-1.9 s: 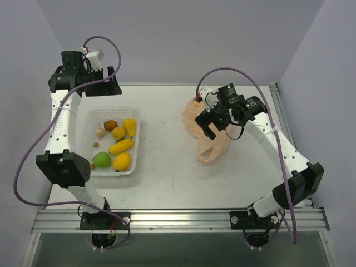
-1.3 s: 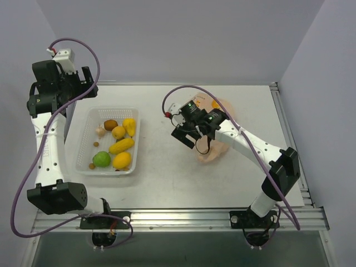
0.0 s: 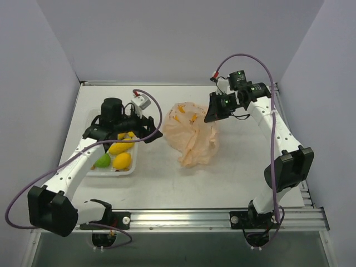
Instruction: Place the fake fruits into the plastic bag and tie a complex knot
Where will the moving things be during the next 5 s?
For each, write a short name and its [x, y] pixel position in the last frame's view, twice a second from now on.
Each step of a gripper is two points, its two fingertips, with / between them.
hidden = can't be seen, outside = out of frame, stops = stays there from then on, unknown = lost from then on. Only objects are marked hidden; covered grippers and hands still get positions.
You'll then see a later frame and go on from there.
translucent orange plastic bag: [191, 133] [193, 136] [194, 136] [192, 126] [191, 122] [189, 123] [186, 123] [186, 123] [189, 122] [197, 118] [190, 120]
robot's left gripper: [152, 123]/[163, 134] [173, 144]/[182, 156] [177, 155]/[177, 155] [158, 117]/[158, 117] [168, 115]/[168, 115] [173, 111]/[173, 111] [173, 107]/[173, 107] [176, 109]/[176, 109] [143, 77]/[154, 80] [103, 119]/[120, 121] [93, 147]/[109, 154]
robot's right gripper: [205, 121]/[206, 121] [204, 123]/[206, 123] [210, 126]/[212, 126] [228, 141]/[229, 140] [219, 127]/[237, 113] [194, 128]/[208, 111] [192, 121]/[208, 107] [194, 113]/[196, 112] [213, 104]/[214, 104] [217, 117]/[218, 117] [207, 118]/[208, 119]

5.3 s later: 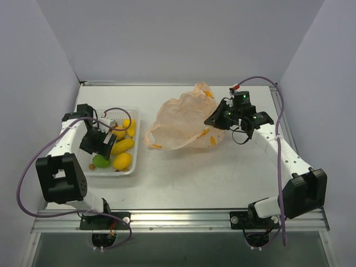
translucent orange plastic bag: [186, 122] [185, 122] [184, 120] [181, 118] [182, 115] [184, 117] [187, 118] stops
round green fruit: [102, 160] [102, 160] [102, 140] [139, 82] [175, 98] hidden hidden hidden hidden hidden hidden
long yellow mango: [121, 146] [121, 146] [121, 146] [121, 146] [121, 146] [121, 146] [121, 146] [121, 146] [121, 146] [120, 122] [138, 74]
robot's left gripper: [92, 153]/[108, 159] [96, 157]/[111, 161] [98, 137]/[111, 139] [134, 76]/[145, 82] [172, 93]/[181, 99] [171, 87]/[183, 95] [104, 123]/[117, 126] [121, 140]/[130, 149] [121, 139]/[129, 149] [119, 135]/[125, 140] [127, 54]/[136, 61]
robot's right gripper: [205, 122]/[206, 123] [204, 122]/[205, 123] [203, 122]/[205, 123] [199, 121]/[200, 122] [197, 116]/[198, 117] [201, 120]/[201, 121] stops

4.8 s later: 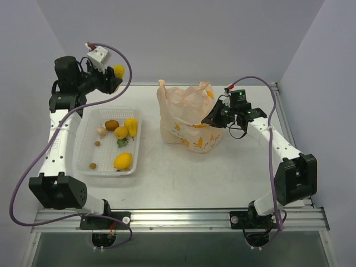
translucent orange plastic bag: [189, 118] [185, 117] [181, 119] stops
long yellow mango: [117, 77] [176, 67] hidden hidden hidden hidden hidden hidden hidden hidden hidden
large yellow lemon: [123, 161] [123, 161] [123, 161] [123, 161] [125, 158] [129, 153] [132, 148] [136, 143] [137, 140] [137, 138] [143, 110]
yellow pear: [131, 126] [131, 126] [131, 126] [131, 126] [132, 129] [134, 133] [136, 135] [139, 132] [140, 130] stops
brown kiwi: [112, 125] [112, 125] [112, 125] [112, 125] [113, 126] [115, 127] [117, 128] [119, 127] [118, 125] hidden hidden
white perforated basket: [110, 141] [110, 141] [110, 141] [110, 141] [111, 142] [114, 144] [116, 144] [118, 143] stops
small tan ball fruit: [97, 144] [97, 144] [97, 144] hidden hidden hidden hidden hidden [110, 141] stops
small tan ball fruit: [93, 166] [93, 166] [93, 166] [93, 166] [95, 168] [99, 171] [103, 173] [108, 172] [112, 169] stops
small tan ball fruit: [127, 170] [127, 170] [127, 170] [127, 170] [127, 171] [128, 173] [130, 175] [133, 173] stops
robot's left gripper: [113, 74]/[122, 80] [176, 60]/[181, 70] [175, 73]/[183, 87] [99, 99]/[112, 109] [117, 154]/[126, 166] [115, 160]/[127, 170] [123, 150]/[133, 162] [130, 141]/[135, 156] [129, 135]/[136, 149] [132, 132]/[141, 144] [132, 136]/[140, 144]

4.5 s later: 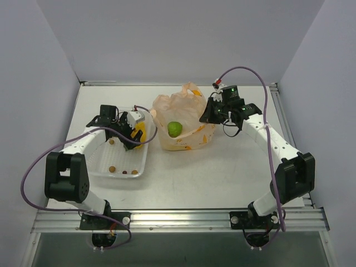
large yellow lemon: [137, 138] [143, 111] [148, 84] [166, 91] [181, 128] [186, 133] [185, 139] stops
small round yellow fruit: hidden hidden [117, 136] [117, 136] hidden [117, 136] [117, 136] [117, 136] [118, 136] [131, 98] [183, 114]
robot's left gripper: [132, 131]/[141, 144] [132, 137]/[140, 145] [110, 92]/[123, 97] [170, 95]/[178, 107] [177, 127]/[183, 137] [173, 99]/[182, 114] [109, 108]/[126, 113] [111, 134]/[125, 137] [113, 139]/[126, 141] [125, 105]/[136, 108] [182, 115]/[188, 125]

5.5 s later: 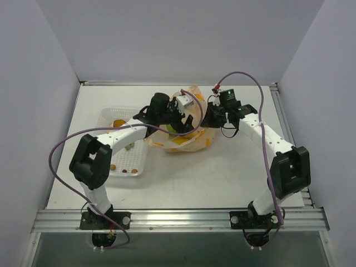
yellow pear: hidden [140, 128] [140, 128] [141, 129] [143, 121] [171, 85] [189, 115] [191, 121] stops
robot's left gripper: [185, 116]/[195, 129] [128, 80]/[144, 89] [127, 118]/[142, 115] [133, 127]/[148, 124] [132, 125]/[144, 123] [173, 81]/[183, 88] [185, 115]/[193, 122] [171, 86]/[182, 98] [115, 111]/[131, 114] [115, 121]/[130, 123] [118, 125]/[130, 127]

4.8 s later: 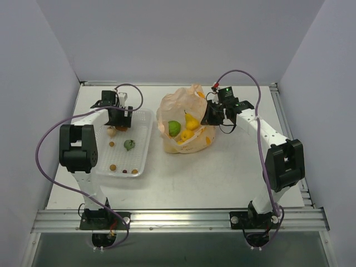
translucent orange plastic bag: [186, 120] [186, 120] [186, 120] [187, 123] [186, 124] [185, 125] [186, 125] [187, 126] [188, 126] [191, 125] [199, 127]
round green fruit: [174, 129] [174, 129] [174, 129] [176, 128] [176, 127] [176, 127] [176, 128] [176, 128] [175, 129] [177, 129] [186, 128]
long yellow mango: [177, 145] [177, 145] [177, 145] [177, 145] [177, 145] [176, 145] [177, 145] [178, 146] [179, 147] [179, 146] [185, 145]
small round yellow fruit: [187, 135] [187, 135] [187, 135] [188, 137] [189, 138] [187, 139] [187, 139] [187, 140] [187, 140] [188, 140] [194, 141]
yellow pear: [191, 122] [191, 122] [191, 122] [194, 124] [196, 126] [196, 126] [196, 126] [196, 126] [197, 126] [199, 126] [209, 131]
brown kiwi: [121, 126] [131, 116] [182, 92] [185, 116] [190, 128] [189, 128] [189, 129] [189, 129] [189, 129] [190, 129] [201, 133]
robot's left gripper: [116, 125]/[131, 126] [126, 114]/[138, 116] [178, 89]/[188, 97] [184, 114]/[195, 121] [181, 97]/[192, 105] [180, 93]/[192, 99] [189, 100]/[194, 101] [195, 102]/[195, 102] [198, 105]/[198, 105] [182, 89]/[191, 94] [149, 104]/[161, 115]
robot's right gripper: [202, 123]/[203, 123] [202, 123]/[203, 124] [202, 124]/[204, 124] [207, 125]/[209, 126] [204, 131]/[205, 131] [200, 128]/[202, 129] [197, 128]/[199, 128] [215, 106]/[225, 108] [203, 101]/[211, 100] [222, 99]/[223, 99] [241, 106]/[242, 107]

